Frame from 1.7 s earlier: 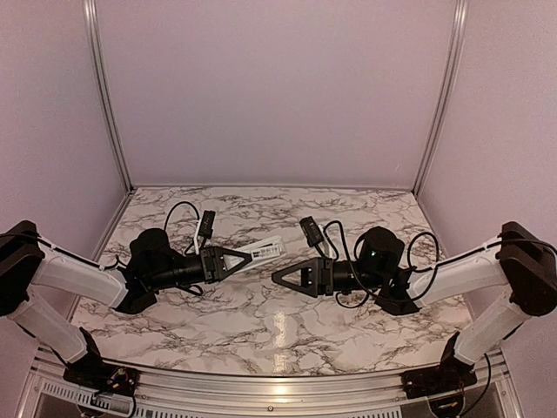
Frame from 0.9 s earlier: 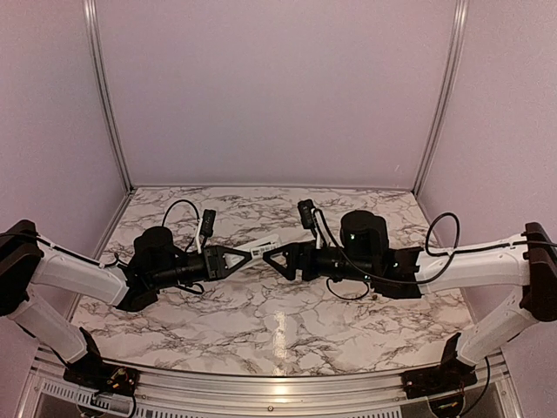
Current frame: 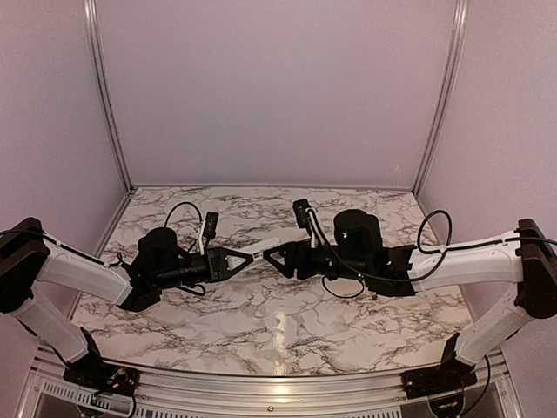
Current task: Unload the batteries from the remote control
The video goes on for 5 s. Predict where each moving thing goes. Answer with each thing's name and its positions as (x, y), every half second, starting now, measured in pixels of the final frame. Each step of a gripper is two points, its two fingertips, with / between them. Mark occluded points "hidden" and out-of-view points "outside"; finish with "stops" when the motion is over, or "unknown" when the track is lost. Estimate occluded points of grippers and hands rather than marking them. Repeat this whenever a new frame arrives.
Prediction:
white remote control: (255, 253) (256, 253) (258, 253) (272, 268) (286, 278) (289, 285) (287, 292) stops
white battery cover with label: (266, 247) (273, 304) (275, 337) stops
robot's left gripper: (249, 260)/(252, 259) (251, 260)/(253, 259) (251, 260)/(253, 259) (264, 270)/(267, 269) (282, 281)/(285, 279) (284, 289)/(288, 287) (279, 292)/(290, 289) (270, 288)/(289, 287) (258, 275)/(282, 277) (239, 261)/(265, 266) (232, 256)/(259, 261)
robot's right gripper: (263, 255)/(278, 252) (265, 253)/(267, 252) (270, 257)/(281, 254) (308, 250)/(337, 247) (322, 259)/(356, 255) (322, 262)/(356, 258) (322, 264)/(357, 259) (322, 264)/(357, 259) (324, 267)/(359, 262) (350, 269)/(381, 269) (357, 285)/(385, 286)

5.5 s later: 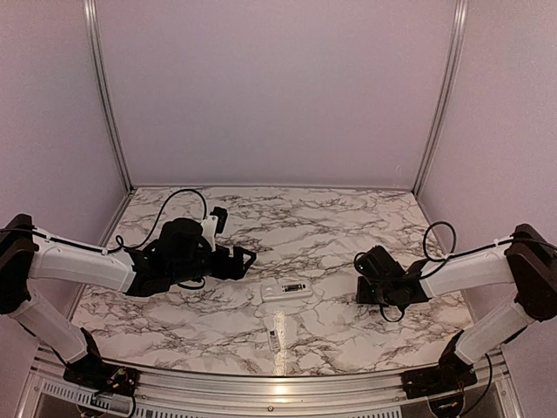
thin clear-handled screwdriver: hidden hidden hidden hidden (344, 269) (325, 272) (305, 276) (286, 279) (284, 283) (281, 283) (271, 274)
robot's left gripper: (228, 252)/(255, 257) (228, 252)/(255, 256) (228, 252)/(254, 257) (224, 252)/(252, 257) (218, 246)/(247, 250) (222, 248)/(246, 251) (252, 259)/(260, 264) (267, 273)/(271, 276) (274, 275)/(276, 276) (276, 275)/(277, 276) (262, 265)/(262, 266)
robot's right gripper: (360, 289)/(378, 289) (365, 290)/(377, 290) (369, 290)/(373, 290) (365, 289)/(369, 289) (346, 280)/(350, 280) (325, 275)/(328, 274) (307, 298)/(309, 294) (301, 298)/(303, 294) (291, 299)/(293, 295) (287, 302)/(304, 281) (281, 270)/(296, 260)

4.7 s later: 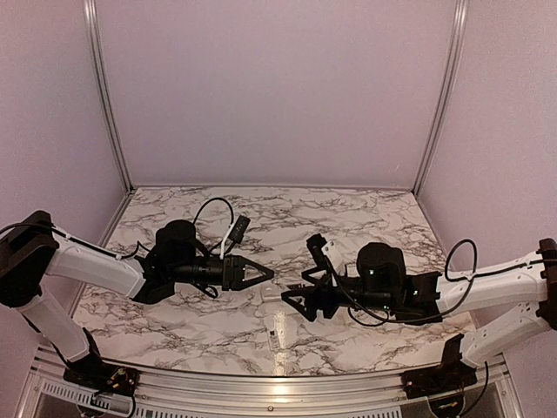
thin clear-handled screwdriver: (278, 281) (266, 269) (255, 261) (256, 259) (256, 259) (257, 257) (257, 255) (257, 255) (259, 254) (269, 254) (296, 260)
robot's left gripper: (272, 274)/(272, 275) (255, 262)/(255, 262) (241, 251)/(241, 251) (238, 247)/(238, 247) (240, 250)/(240, 250) (239, 247)/(239, 247) (237, 246)/(237, 246) (238, 246)/(238, 246) (239, 243)/(239, 243) (239, 250)/(246, 251) (237, 246)/(254, 254)
robot's right gripper: (283, 295)/(303, 275) (278, 266)/(290, 259) (269, 268)/(272, 265) (258, 271)/(256, 272) (257, 266)/(255, 267) (256, 260)/(255, 261) (254, 252)/(254, 252) (253, 254)/(254, 255) (255, 251)/(255, 251) (262, 247)/(263, 247) (298, 257)/(300, 257)

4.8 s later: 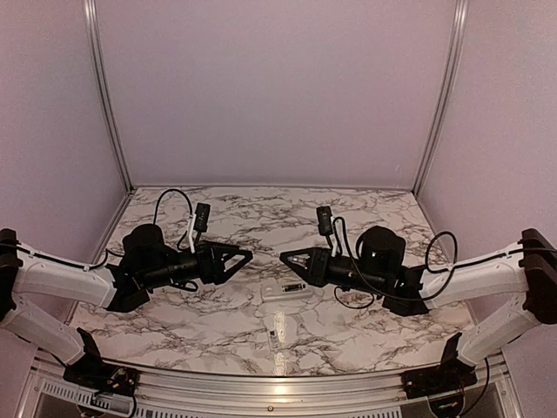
thin clear-handled screwdriver: (285, 258) (321, 264) (322, 273) (324, 281) (327, 283) (329, 284) (330, 285) (330, 286) (327, 287) (324, 287) (316, 283)
robot's left gripper: (238, 249)/(251, 255) (235, 252)/(257, 265) (253, 264)/(269, 287) (268, 270)/(279, 296) (275, 277)/(283, 301) (280, 283)/(283, 296) (270, 290)/(274, 304) (273, 280)/(279, 298) (273, 284)/(279, 302) (268, 285)/(275, 304) (273, 290)/(279, 309)
robot's right gripper: (282, 256)/(284, 256) (319, 262)/(322, 261) (323, 272)/(327, 271) (327, 280)/(331, 278) (331, 282)/(334, 280) (332, 285)/(335, 283) (333, 285)/(336, 283) (332, 286)/(336, 284) (328, 287)/(331, 285) (327, 285)/(330, 283) (317, 284)/(320, 281)

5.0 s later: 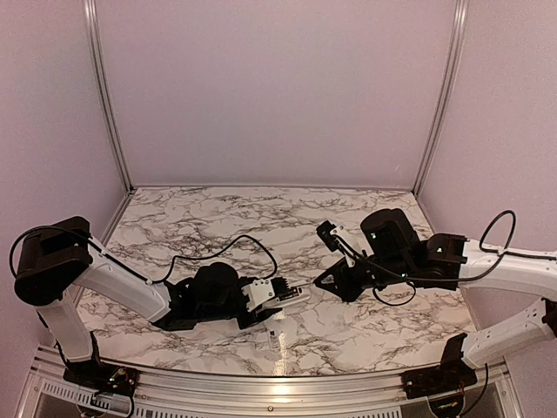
white remote control: (284, 300) (284, 297) (285, 293) (283, 287) (283, 286) (283, 285) (283, 284) (282, 281) stops
thin clear-handled screwdriver: (315, 282) (312, 292) (312, 286) (311, 271) (310, 272) (308, 272) (307, 273) (307, 275) (304, 275) stops
robot's left gripper: (273, 290)/(279, 309) (274, 291)/(281, 310) (273, 287)/(281, 305) (269, 279)/(279, 297) (268, 277)/(278, 294) (268, 277)/(279, 294) (271, 279)/(282, 297) (269, 277)/(280, 294) stops
robot's right gripper: (316, 283)/(319, 281) (312, 293)/(315, 291) (313, 286)/(317, 284) (311, 268)/(315, 268) (308, 268)/(312, 268) (307, 271)/(311, 271) (307, 272)/(311, 272) (308, 272)/(312, 272) (305, 275)/(309, 275) stops

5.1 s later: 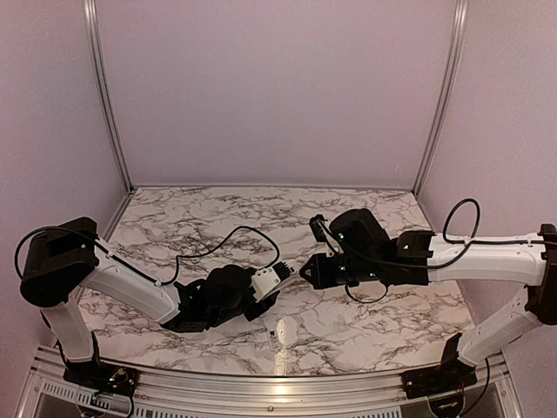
white remote control: (278, 280) (274, 281) (271, 282) (268, 284) (267, 286) (267, 288) (269, 290) (270, 287) (271, 280) stops
robot's left gripper: (266, 276)/(277, 292) (264, 275)/(275, 292) (260, 275)/(271, 291) (256, 274)/(267, 290) (253, 277)/(265, 293) (254, 279)/(265, 295) (255, 280)/(267, 296) (256, 280)/(268, 296) (259, 274)/(272, 288) (261, 274)/(274, 289) (265, 271)/(278, 286)
robot's right gripper: (301, 273)/(305, 273) (298, 271)/(302, 271) (292, 268)/(296, 268) (282, 266)/(287, 266) (279, 268)/(284, 268) (280, 269)/(285, 269) (282, 271)/(287, 271) (284, 270)/(288, 270) (284, 270)/(288, 270) (287, 270)/(291, 270) (296, 263)/(301, 263)

